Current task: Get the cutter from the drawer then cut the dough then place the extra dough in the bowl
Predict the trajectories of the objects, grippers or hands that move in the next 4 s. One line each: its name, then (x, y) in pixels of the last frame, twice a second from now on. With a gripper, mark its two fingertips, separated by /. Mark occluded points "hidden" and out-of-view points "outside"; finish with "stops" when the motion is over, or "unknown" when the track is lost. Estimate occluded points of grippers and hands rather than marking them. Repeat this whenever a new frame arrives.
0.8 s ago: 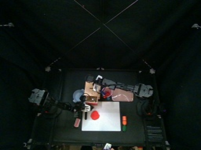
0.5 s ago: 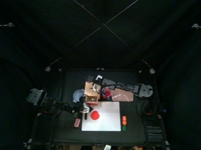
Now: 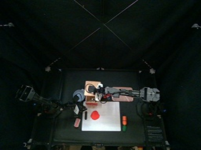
round metal dough cutter: (92, 99) (92, 99) (92, 99) (92, 99) (92, 99) (92, 99) (93, 98) (100, 103) (108, 111)
robot's left gripper: (86, 105)/(87, 109) (83, 103)/(84, 107) (82, 103)/(84, 107) (82, 103)/(84, 107) (82, 103)/(84, 106) (82, 103)/(84, 106) (82, 103)/(84, 107) (82, 103)/(84, 106) (82, 100)/(84, 103)
robot's right gripper: (93, 94)/(93, 94) (92, 102)/(93, 97) (92, 103)/(92, 97) (92, 102)/(92, 99) (91, 102)/(91, 99) (91, 101)/(91, 98) (91, 101)/(91, 98) (97, 101)/(98, 98) (110, 112)/(110, 109)

